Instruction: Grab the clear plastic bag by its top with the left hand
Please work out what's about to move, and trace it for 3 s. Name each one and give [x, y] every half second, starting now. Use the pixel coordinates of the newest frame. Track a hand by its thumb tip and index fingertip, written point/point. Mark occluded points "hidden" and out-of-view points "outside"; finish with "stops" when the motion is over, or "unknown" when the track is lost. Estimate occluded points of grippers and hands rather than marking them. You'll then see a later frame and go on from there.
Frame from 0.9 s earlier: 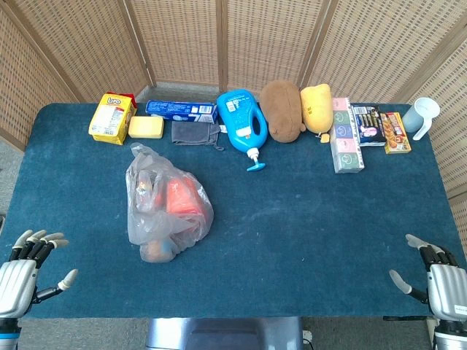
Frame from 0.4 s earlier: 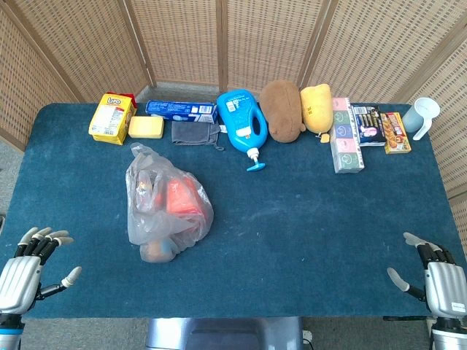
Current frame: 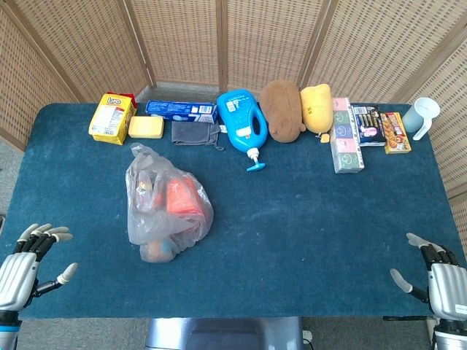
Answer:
left hand: [75, 265]/[71, 236] [65, 231]/[91, 213] [77, 193]/[118, 188] [114, 177]/[150, 178] [133, 167]/[169, 170] [142, 154]/[155, 168] [153, 117]/[150, 136]
right hand: [392, 271]/[407, 235] [397, 272]/[413, 236] [399, 271]/[416, 236] [403, 273]/[421, 239] [408, 276]/[426, 241] [406, 276]/[424, 241] [412, 279]/[430, 243]

